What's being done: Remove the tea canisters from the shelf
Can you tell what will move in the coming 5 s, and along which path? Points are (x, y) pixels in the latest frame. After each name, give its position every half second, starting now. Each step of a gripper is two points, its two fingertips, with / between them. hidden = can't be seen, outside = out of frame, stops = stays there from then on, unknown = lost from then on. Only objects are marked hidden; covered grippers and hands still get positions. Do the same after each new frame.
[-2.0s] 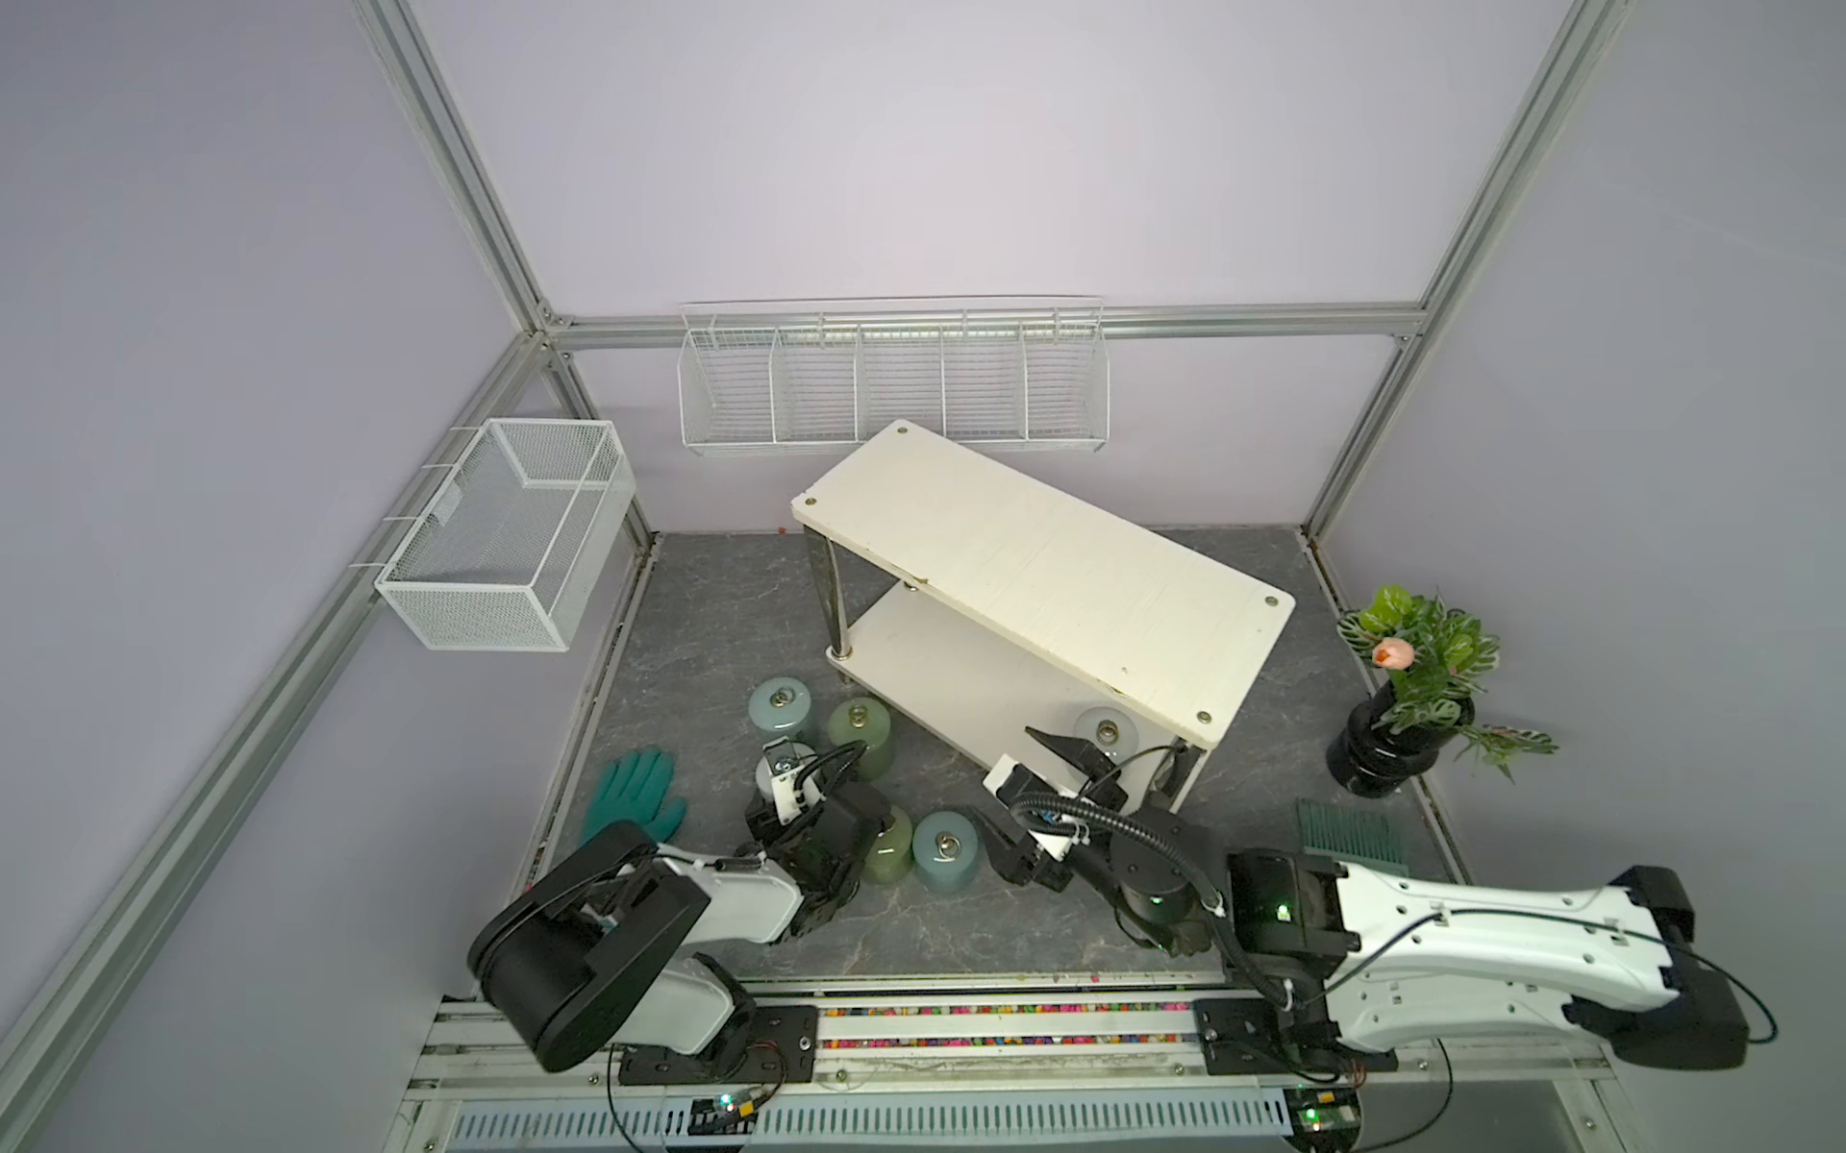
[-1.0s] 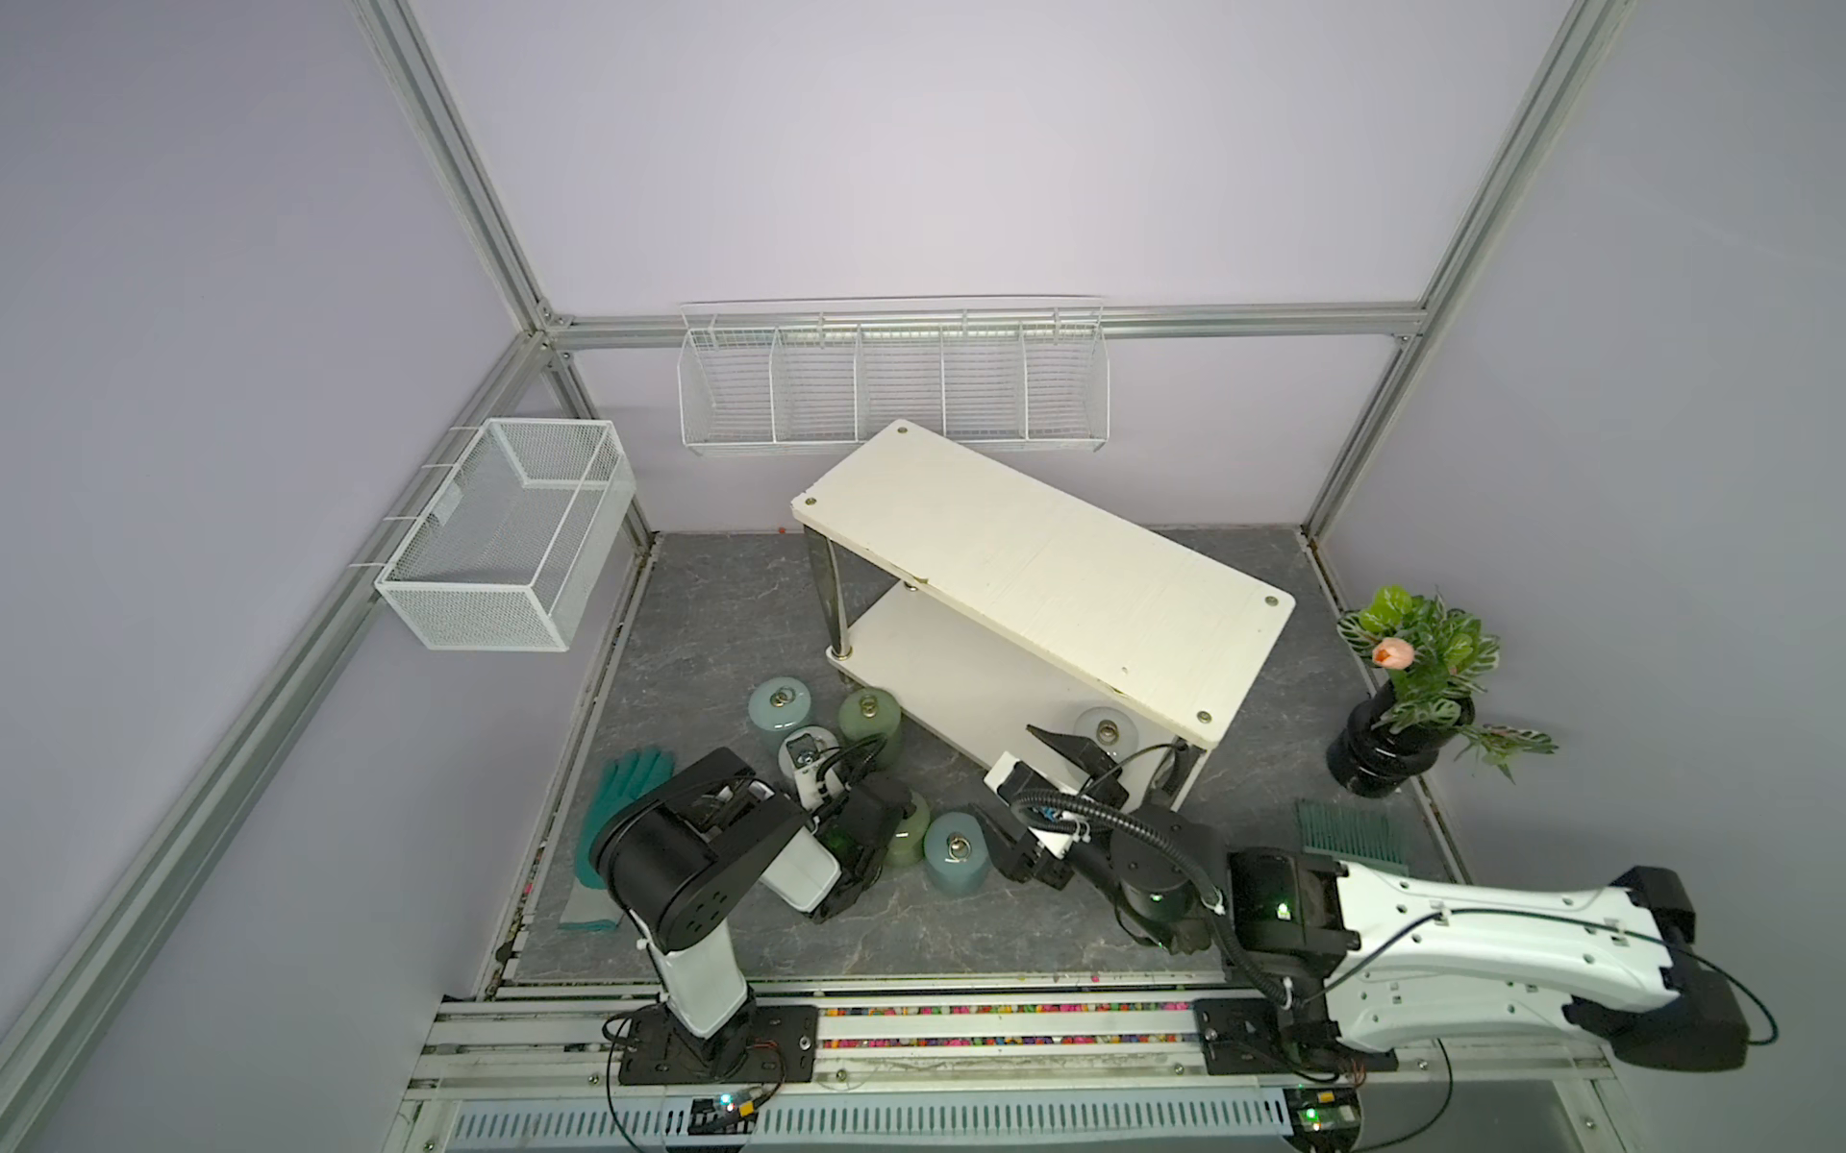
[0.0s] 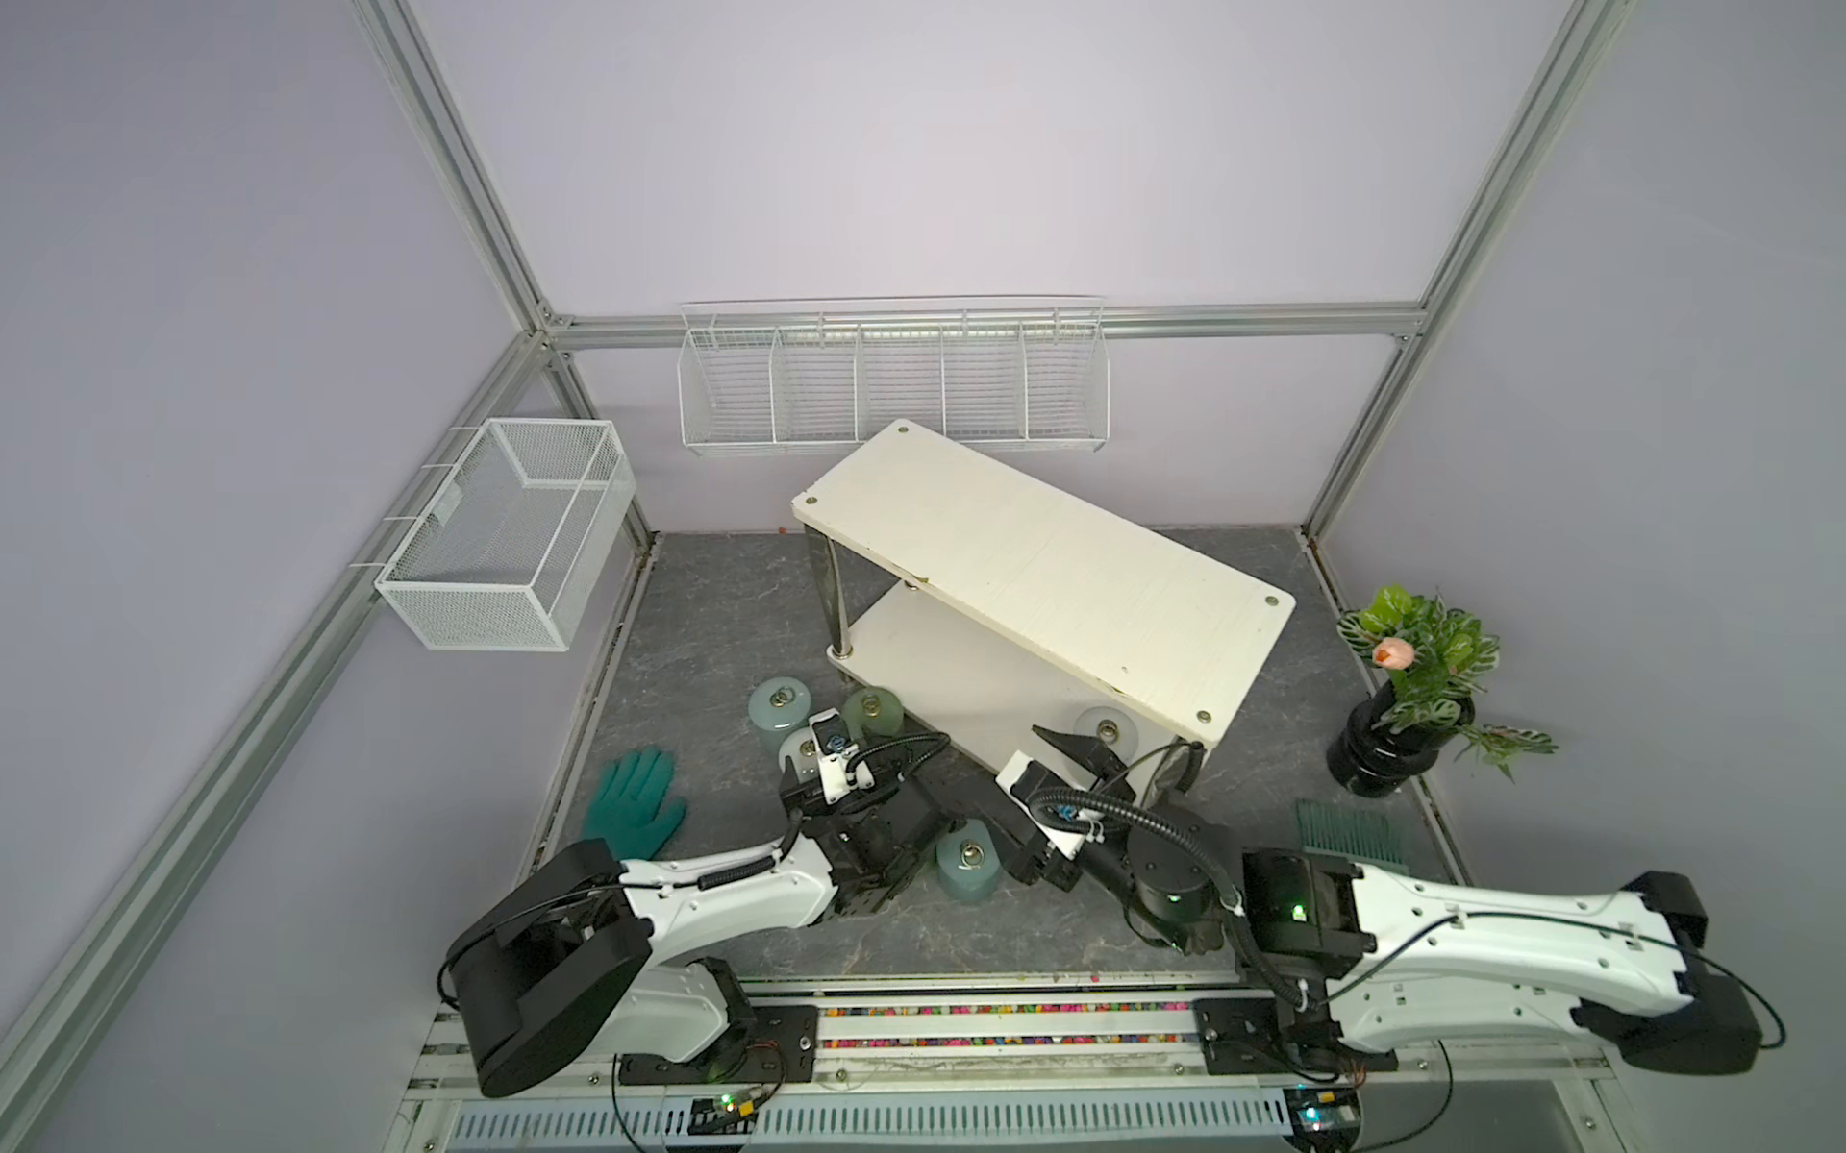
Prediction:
robot's left gripper: (789, 760)/(861, 731) (775, 732)/(858, 711) (905, 715)/(976, 744) (987, 717)/(1043, 766) (1035, 732)/(1080, 785) (1063, 717)/(1105, 774) (1080, 718)/(1121, 777) (1091, 715)/(1132, 773) (1095, 710)/(1137, 763) (1093, 708)/(1132, 749) (1061, 710)/(1104, 749)
robot's right gripper: (978, 804)/(1034, 731) (994, 781)/(1056, 715) (1001, 767)/(1067, 701) (1009, 765)/(1076, 698) (992, 767)/(1057, 698) (981, 768)/(1045, 698) stops

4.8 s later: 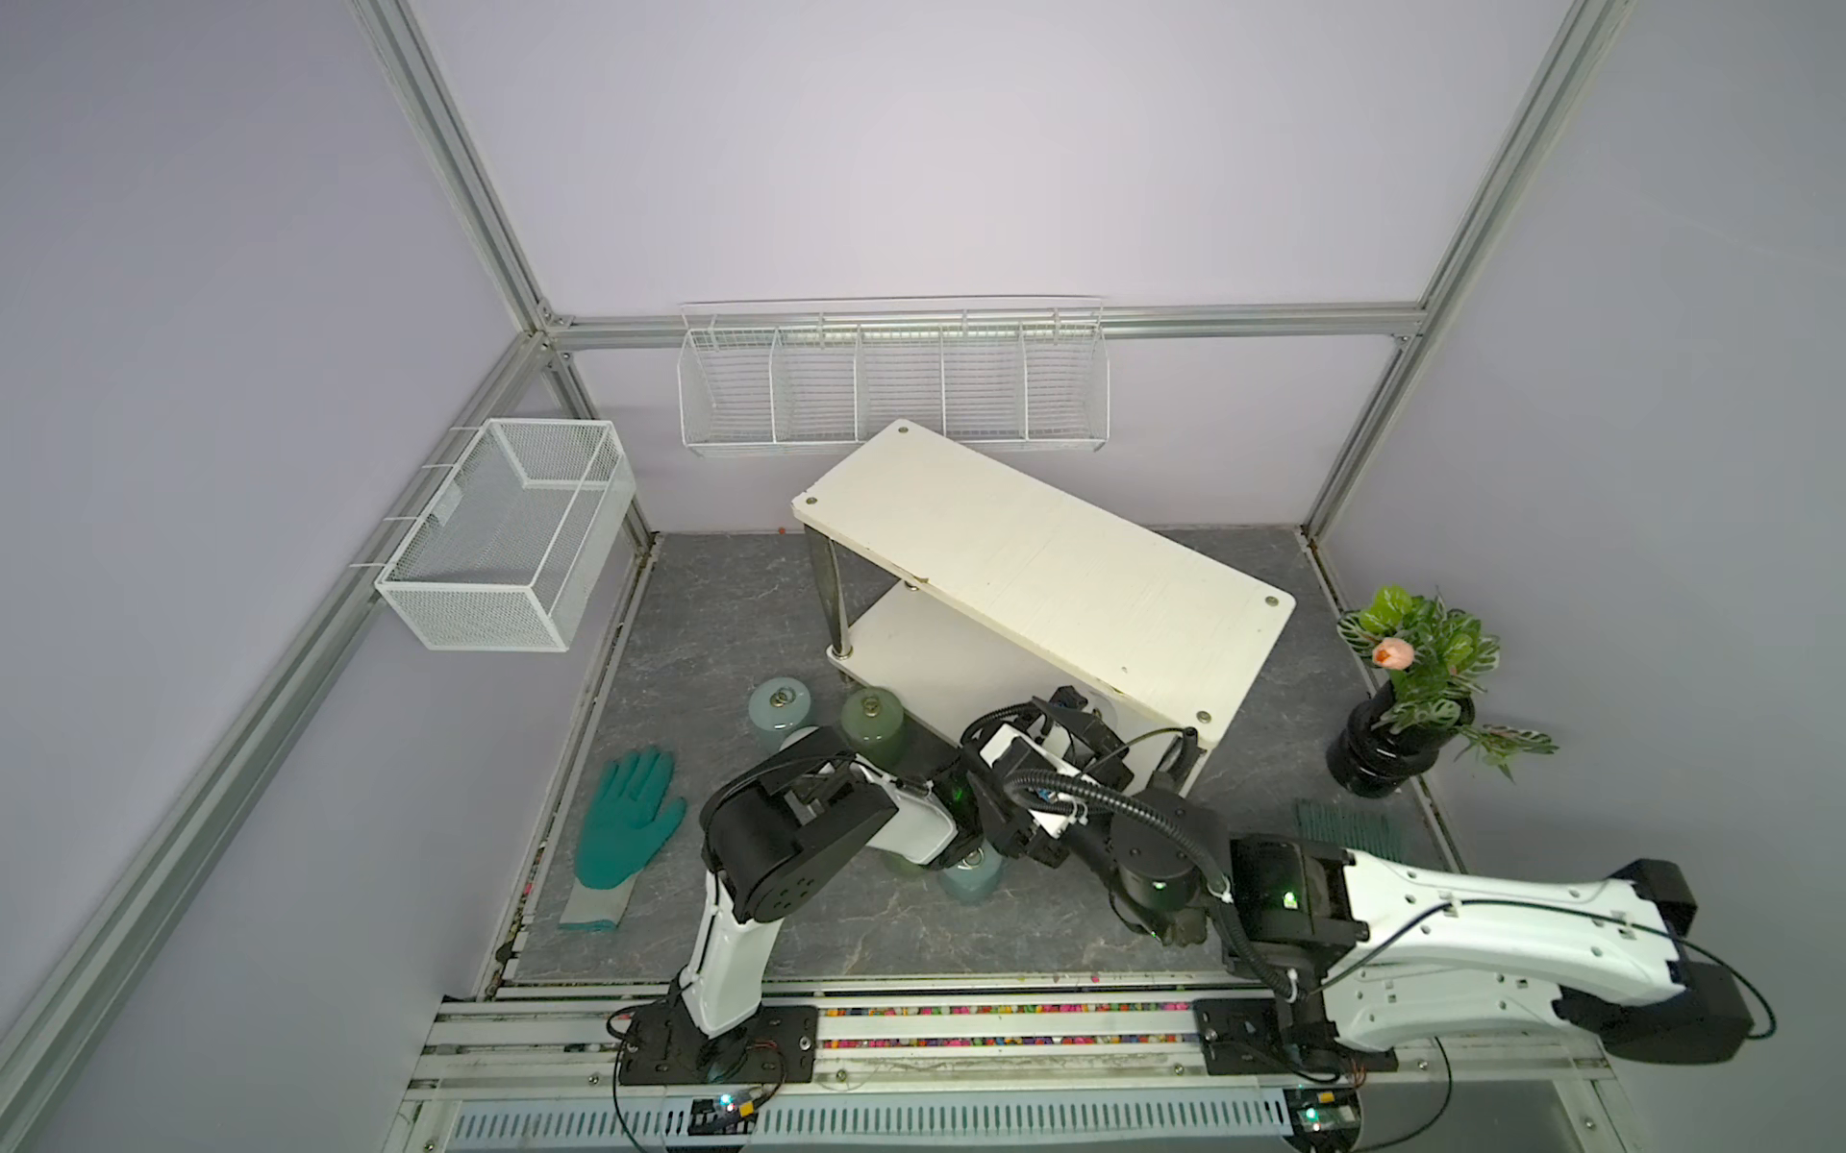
white tea canister: (1096, 738) hidden (1050, 724) (1020, 714) (969, 721) (914, 732) (864, 748) (840, 771) (839, 792) (848, 796) (862, 793)
olive green tea canister: (909, 836) hidden hidden (909, 836) (909, 836) (909, 836) (909, 836) (909, 836) (916, 831) (928, 819) (946, 808)
robot's left gripper: (1075, 710)/(1116, 750) (1048, 708)/(1093, 745) (1026, 708)/(1072, 744) (1003, 689)/(1054, 723) (958, 694)/(1012, 725) (892, 714)/(951, 738) (835, 737)/(898, 749) (814, 771)/(876, 773) (808, 792)/(869, 790) (809, 815)/(868, 815) (853, 791)/(912, 792)

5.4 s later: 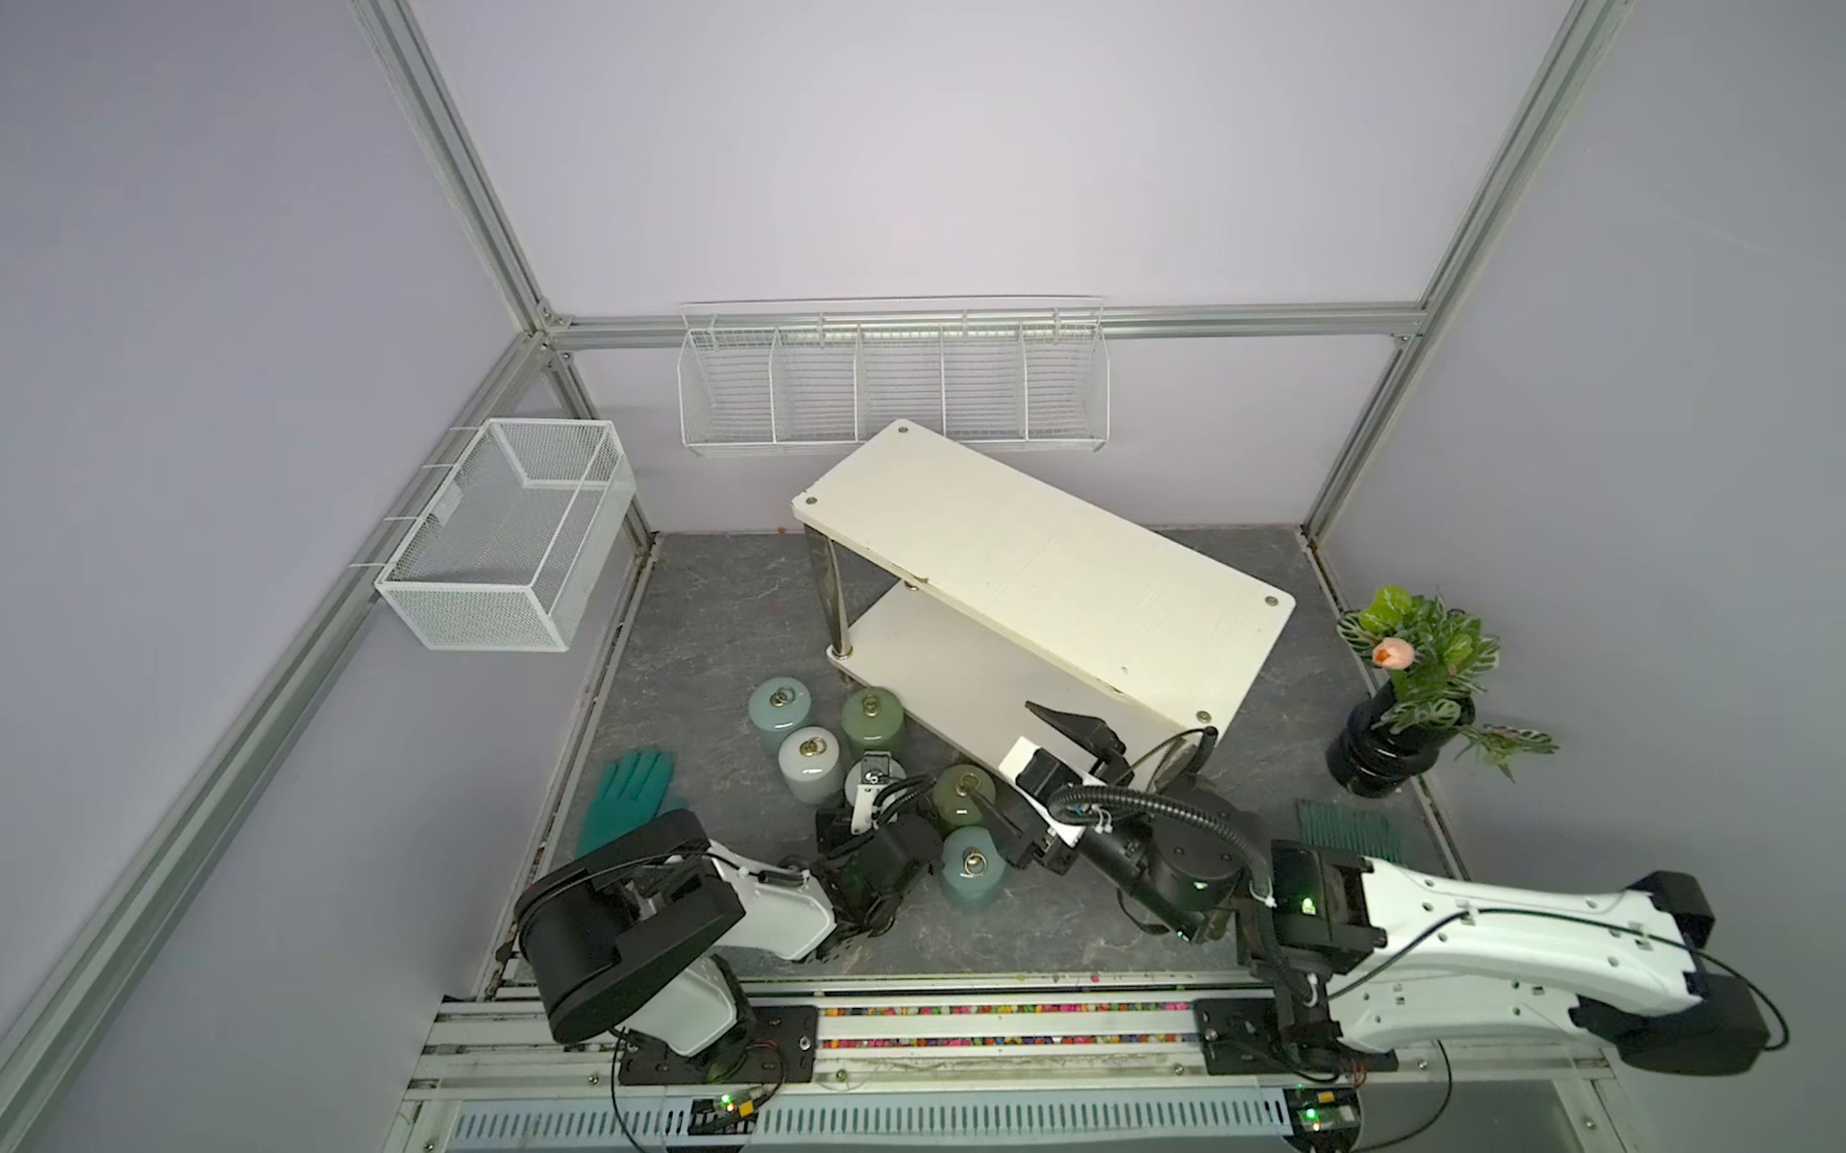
robot's left gripper: (845, 796)/(918, 798) (846, 784)/(921, 785) (803, 760)/(886, 755) (757, 718)/(845, 709) (763, 703)/(849, 698) (721, 678)/(804, 661) (682, 659)/(761, 635) (637, 651)/(715, 621) (633, 694)/(710, 664) (632, 707)/(707, 675) (649, 710)/(721, 681)
robot's right gripper: (968, 784)/(1027, 707) (970, 785)/(1028, 708) (973, 793)/(1028, 714) (1001, 812)/(1054, 734) (1011, 841)/(1061, 751) (1083, 643)/(1175, 586) (1251, 512)/(1351, 501) (1346, 519)/(1437, 531) (1269, 596)/(1342, 602) (1237, 679)/(1303, 686) (1209, 685)/(1272, 689)

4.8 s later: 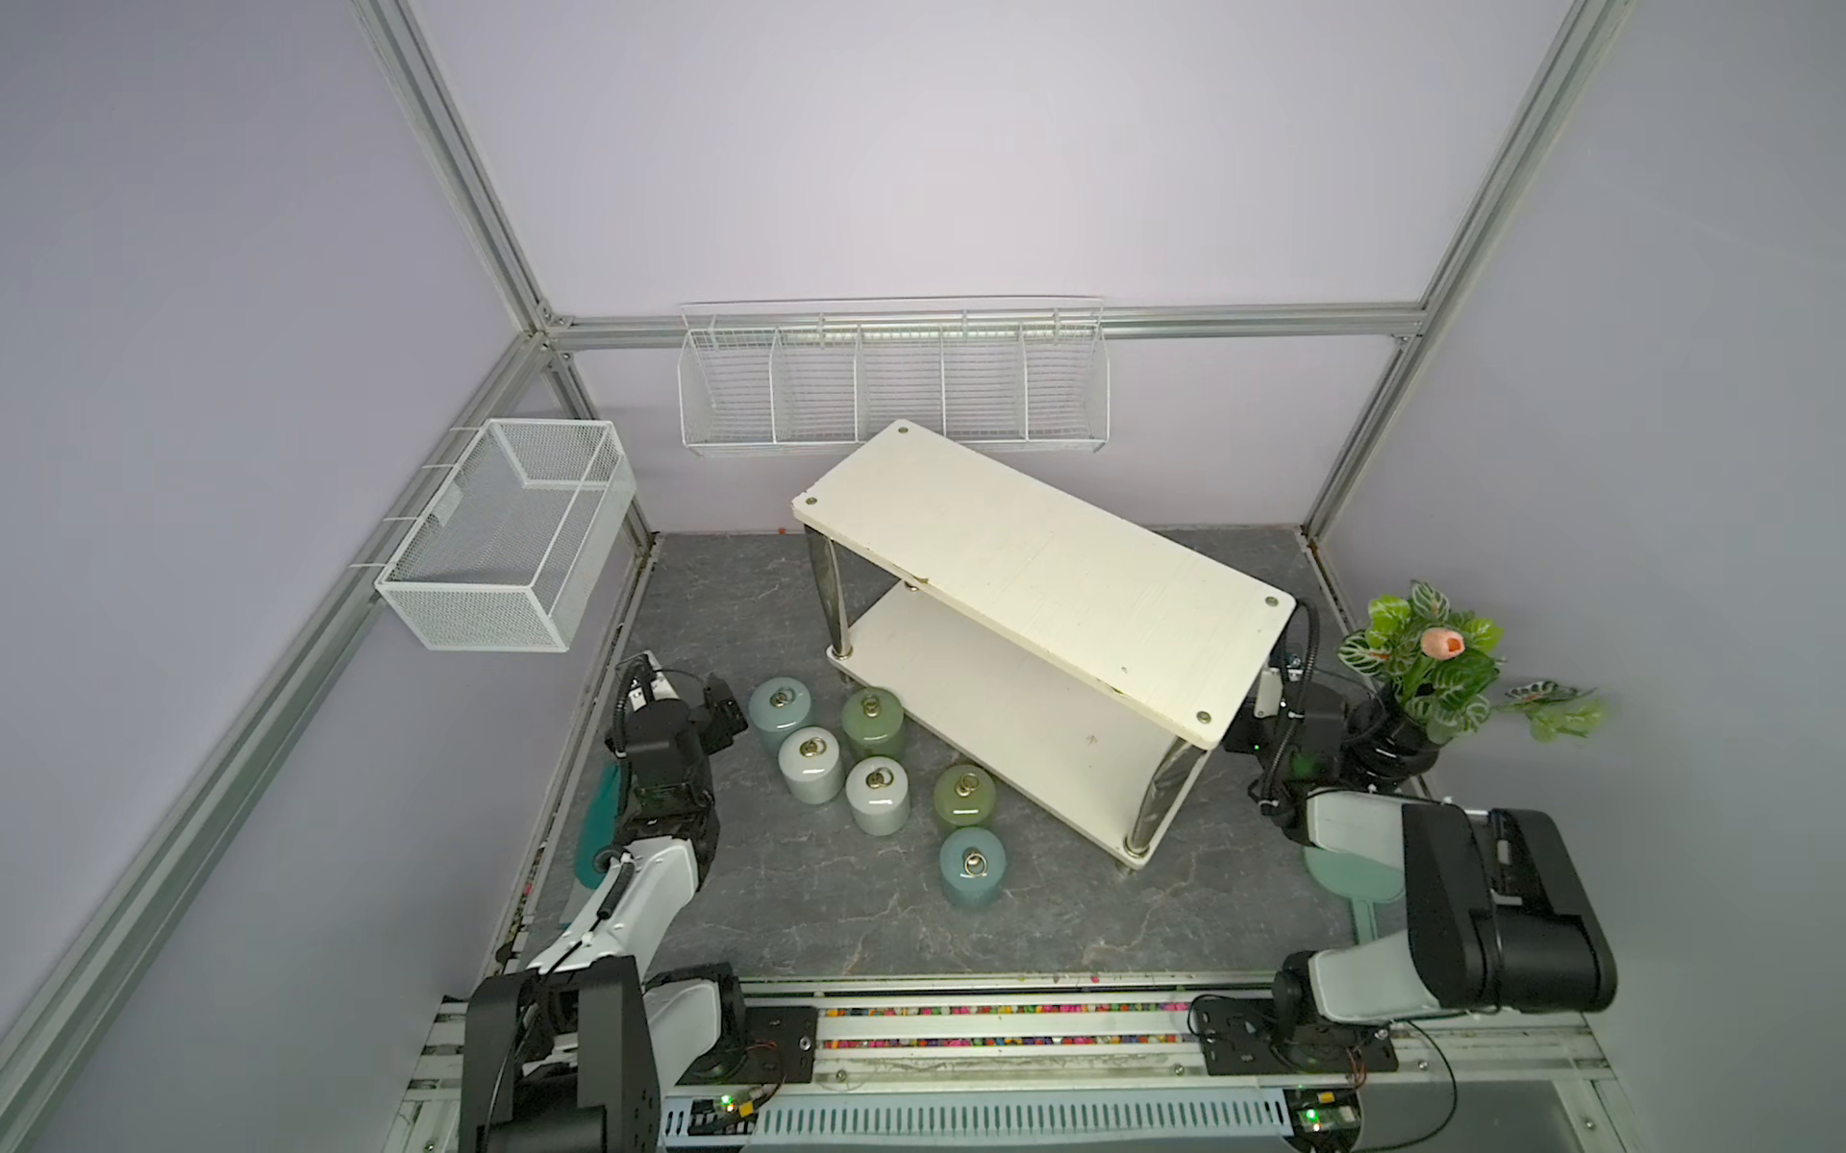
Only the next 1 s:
robot's left gripper: (640, 712)/(713, 680) (656, 707)/(726, 679) (685, 692)/(754, 674)

